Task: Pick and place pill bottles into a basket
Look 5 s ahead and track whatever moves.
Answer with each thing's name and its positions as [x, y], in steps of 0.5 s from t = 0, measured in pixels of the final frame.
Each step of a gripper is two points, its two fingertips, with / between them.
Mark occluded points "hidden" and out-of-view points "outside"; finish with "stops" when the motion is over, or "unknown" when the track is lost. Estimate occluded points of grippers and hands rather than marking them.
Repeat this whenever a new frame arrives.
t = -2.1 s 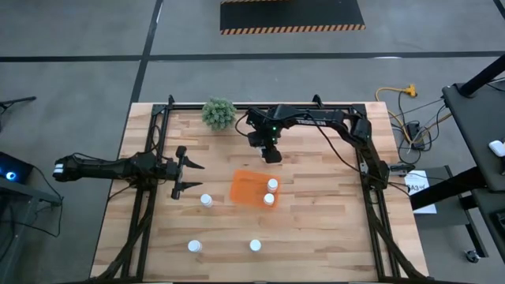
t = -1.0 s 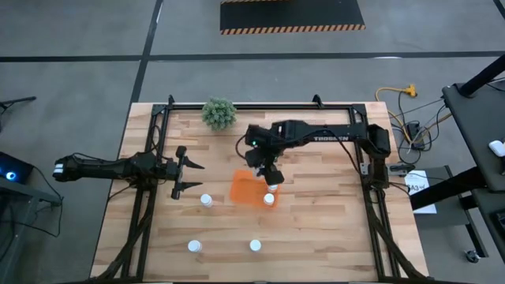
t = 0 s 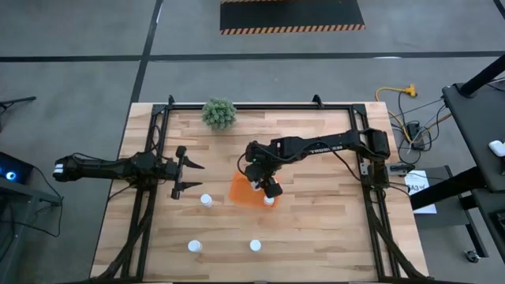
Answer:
robot's right gripper: [255, 187]/[252, 180] [257, 183]/[254, 176] [258, 185]/[255, 178] [258, 185]/[255, 177] [258, 184]/[255, 177] [256, 183]/[253, 175] [257, 188]/[254, 180] [258, 194]/[253, 181] [260, 207]/[254, 194] [259, 225]/[250, 213] [258, 239]/[249, 227]

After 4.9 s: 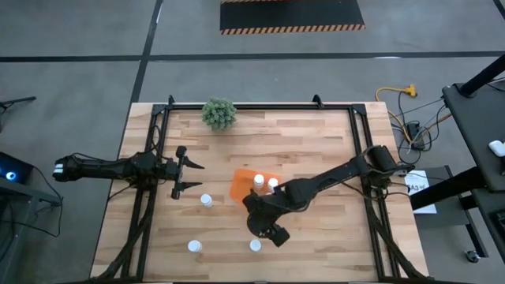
white pill bottle: [255, 245] [255, 245] [255, 245] [255, 245] [255, 245] [255, 245] [255, 245] [254, 245] [248, 233] [247, 218] [247, 204]
robot's right gripper: [259, 237]/[250, 224] [260, 244]/[251, 232] [258, 246]/[249, 234] [256, 255]/[248, 242] [257, 255]/[248, 243] [257, 251]/[249, 239] [255, 252]/[248, 240] [255, 250]/[250, 243] [246, 238]/[242, 230] [238, 222]/[235, 213] [237, 205]/[236, 196]

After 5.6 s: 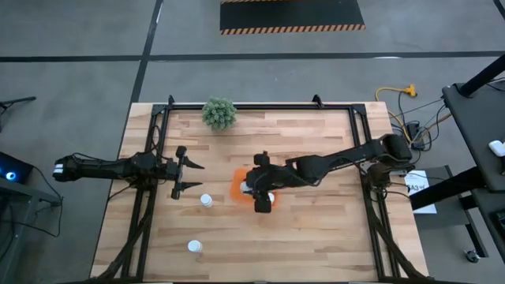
white pill bottle: [246, 188] [251, 190] [255, 191] stops
robot's right gripper: [244, 191]/[244, 182] [251, 194]/[251, 185] [253, 194]/[254, 186] [254, 194]/[255, 186] [253, 195]/[254, 188] [253, 197]/[254, 189] [253, 197]/[253, 189] [252, 197]/[252, 188] [249, 196]/[249, 186] stops

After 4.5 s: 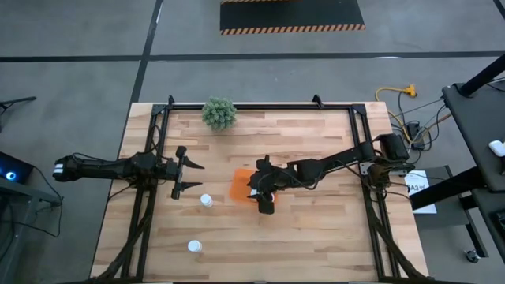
robot's right gripper: [247, 196]/[247, 185] [248, 196]/[247, 185] [251, 196]/[248, 185] [274, 175]/[273, 165] [289, 174]/[287, 163] [308, 179]/[305, 167] [313, 171]/[311, 160] [318, 172]/[317, 161] [318, 173]/[316, 163] [314, 168]/[315, 157] [314, 168]/[315, 157]

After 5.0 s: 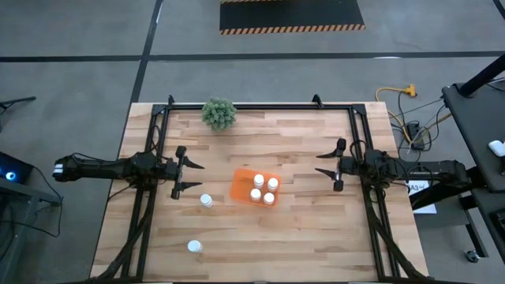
robot's left gripper: [204, 169]/[203, 182] [204, 169]/[203, 182] [204, 168]/[202, 181] [204, 168]/[202, 181] [205, 168]/[203, 181] [202, 172]/[197, 185] [194, 190]/[184, 203] [208, 213]/[196, 225] [217, 223]/[211, 238] [218, 227]/[217, 243] [200, 231]/[206, 244]

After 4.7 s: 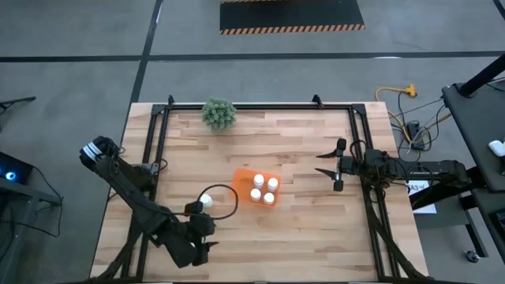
robot's left gripper: [217, 227]/[218, 242] [194, 238]/[202, 249] [192, 239]/[203, 245] [191, 244]/[203, 249] [190, 243]/[202, 249] [190, 244]/[202, 250] [189, 245]/[200, 252] [188, 244]/[200, 251] [191, 246]/[198, 250] [197, 245]/[202, 250] [213, 230]/[218, 236]

